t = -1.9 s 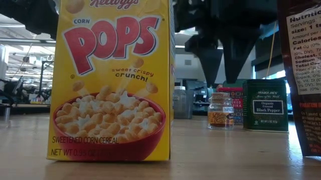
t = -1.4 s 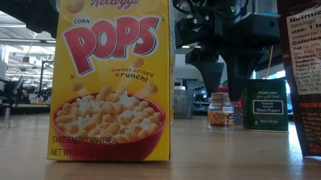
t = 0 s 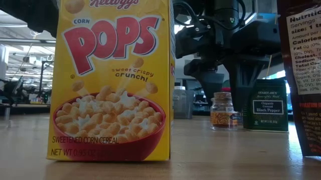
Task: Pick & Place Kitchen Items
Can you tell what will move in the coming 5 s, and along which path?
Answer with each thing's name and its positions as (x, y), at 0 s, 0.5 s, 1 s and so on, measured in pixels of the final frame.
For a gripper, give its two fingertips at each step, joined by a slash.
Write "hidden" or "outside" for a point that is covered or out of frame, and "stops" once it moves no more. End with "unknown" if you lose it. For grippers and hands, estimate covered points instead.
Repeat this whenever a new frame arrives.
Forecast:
small glass spice jar: (224, 111) (227, 111) (213, 88) (198, 63) (185, 60) (174, 74) (169, 84) hidden hidden hidden hidden
robot's left gripper: (91, 40)/(87, 36) (91, 40)/(87, 36) (91, 40)/(87, 36) (86, 40)/(78, 34) (84, 41)/(75, 36) (82, 45)/(74, 40) stops
robot's right gripper: (236, 110)/(213, 110) (233, 110)/(216, 111) (230, 108)/(215, 109) (209, 67)/(200, 67) (181, 54)/(177, 55) (172, 71)/(171, 72) (167, 87)/(167, 87) (172, 94)/(172, 94) (170, 97)/(170, 97) (165, 105)/(164, 105) (164, 105)/(163, 105)

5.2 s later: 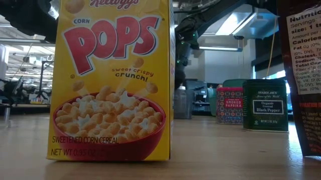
robot's left gripper: (82, 45)/(74, 41) (82, 45)/(74, 41) (82, 45)/(74, 41) (82, 46)/(74, 41) (82, 45)/(74, 40) (80, 46)/(72, 39) (70, 41)/(58, 33) (61, 38)/(45, 30) (57, 38)/(40, 29) stops
robot's right gripper: (161, 104)/(161, 104) (157, 103)/(158, 103) (164, 76)/(165, 78) (181, 18)/(177, 30) outside/(173, 3) outside outside outside outside outside/(118, 33) outside/(112, 43)

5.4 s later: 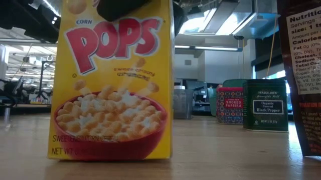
yellow Corn Pops cereal box: (113, 73) (137, 39) (182, 7) (229, 4) (260, 21) (263, 47) (261, 65) (264, 76) hidden hidden hidden
robot's right gripper: (104, 11)/(115, 43) outside/(117, 11) outside outside (257, 20)/(262, 22) (259, 41)/(264, 42) (253, 63)/(259, 63) (256, 76)/(262, 76) (252, 86)/(258, 87) (250, 86)/(262, 87) (240, 73)/(252, 75)

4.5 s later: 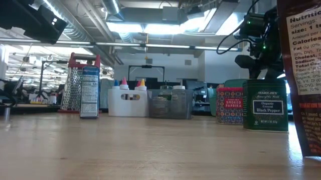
red smoked paprika tin: (231, 105) (231, 105) (231, 105) (231, 105) (231, 105) (231, 105) (231, 105) (232, 106) (218, 80) (202, 59) (183, 63)
robot's right gripper: (250, 86)/(262, 87) (240, 73)/(252, 75) (217, 22)/(219, 33) (223, 40)/(216, 50) (226, 67)/(222, 71) (233, 82)/(228, 83) (232, 96)/(228, 94) (233, 111)/(229, 109) (232, 108)/(230, 108) (200, 54)/(199, 59) (180, 62)/(180, 66)

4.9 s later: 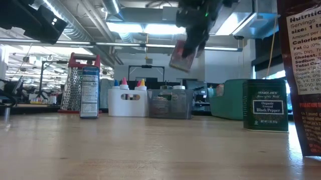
red smoked paprika tin: (184, 56) (179, 89) (180, 96) (180, 100) (180, 100) (180, 100) (180, 101) stops
robot's left gripper: (58, 38)/(41, 30) (58, 38)/(41, 30) (58, 38)/(41, 30) (58, 38)/(41, 30) (58, 38)/(41, 30) (58, 38)/(41, 30) (58, 38)/(41, 30) (58, 38)/(41, 30) (58, 38)/(41, 30) (66, 9)/outside (67, 4)/outside
robot's right gripper: (183, 55)/(183, 59) (178, 90)/(180, 92) (178, 100)/(180, 102) (179, 101)/(181, 102) (179, 101)/(181, 102) (178, 101)/(181, 102) (178, 101)/(181, 102) (177, 100)/(182, 102) (175, 75)/(179, 78) (177, 7)/(178, 24) outside

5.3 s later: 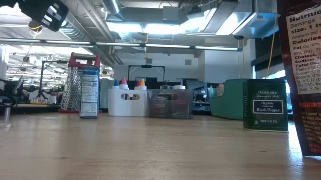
robot's left gripper: (56, 1)/outside (57, 9)/outside (51, 11)/outside outside outside outside outside outside outside outside outside

